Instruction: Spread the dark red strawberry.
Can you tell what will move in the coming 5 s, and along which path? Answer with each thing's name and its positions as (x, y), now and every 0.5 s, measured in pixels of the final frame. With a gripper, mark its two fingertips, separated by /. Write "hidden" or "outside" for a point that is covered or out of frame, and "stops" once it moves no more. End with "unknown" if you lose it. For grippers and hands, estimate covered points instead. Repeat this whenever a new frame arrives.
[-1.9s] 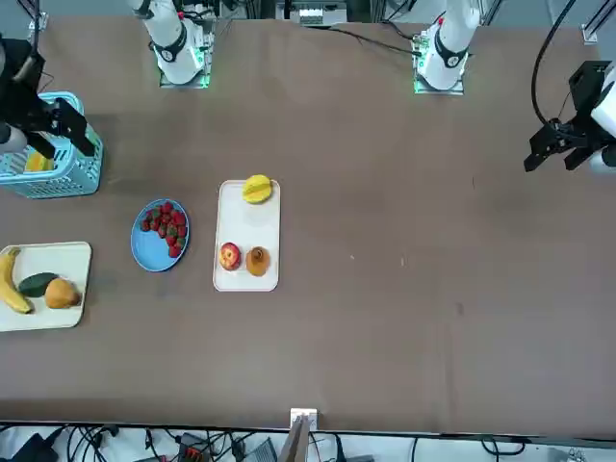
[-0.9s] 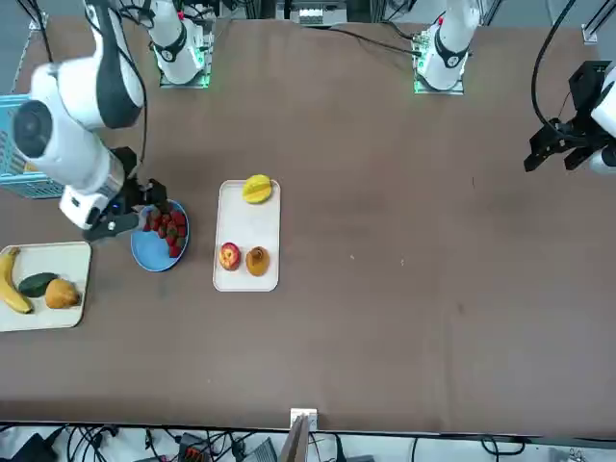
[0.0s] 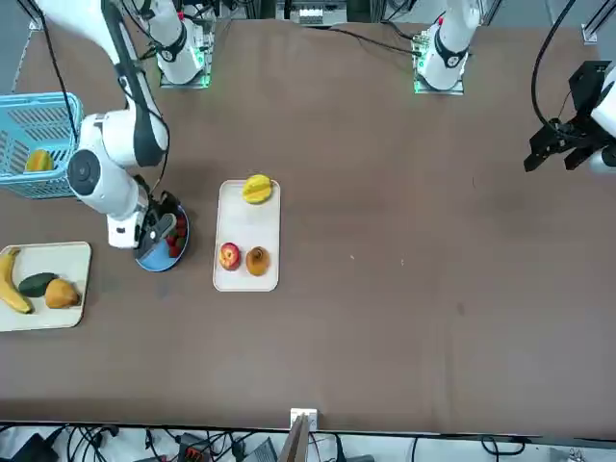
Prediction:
dark red strawberry: (172, 230) hidden hidden hidden hidden hidden hidden hidden hidden (148, 252) (148, 252)
left gripper: (177, 215)/(167, 218) (174, 221)/(164, 226) (177, 224)/(167, 229) (176, 225)/(168, 230) (176, 225)/(168, 230) (174, 224)/(166, 229) (164, 215)/(156, 220) (148, 228)/(141, 234) (151, 246)/(143, 252) (149, 228)/(141, 234) (154, 211)/(144, 217)

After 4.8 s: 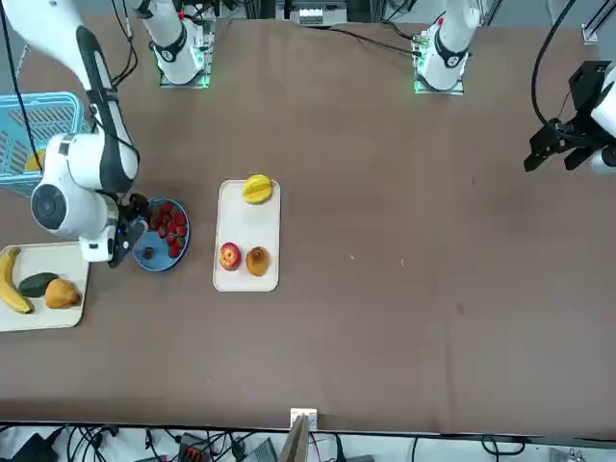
left gripper: (148, 218)/(140, 225) (157, 210)/(147, 215) (164, 207)/(153, 211) (163, 211)/(153, 216) (163, 212)/(154, 217) (160, 215)/(151, 219) (156, 217)/(148, 222) (154, 223)/(147, 228) (156, 239)/(148, 245) (158, 255)/(149, 261) (145, 243)/(133, 248)

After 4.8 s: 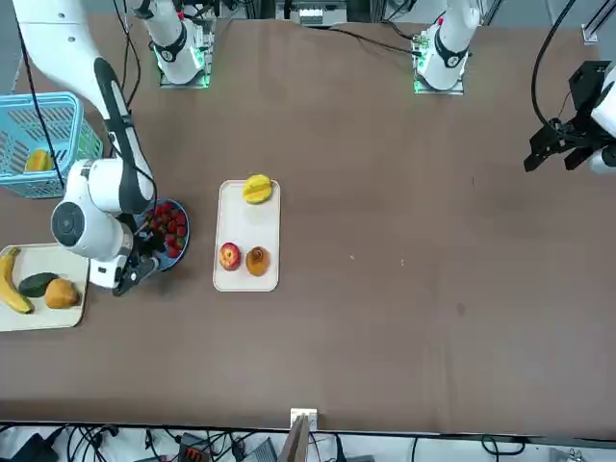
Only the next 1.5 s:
left gripper: (157, 253)/(146, 259) (134, 234)/(119, 237) (102, 205)/(64, 215) (90, 176)/(50, 181)

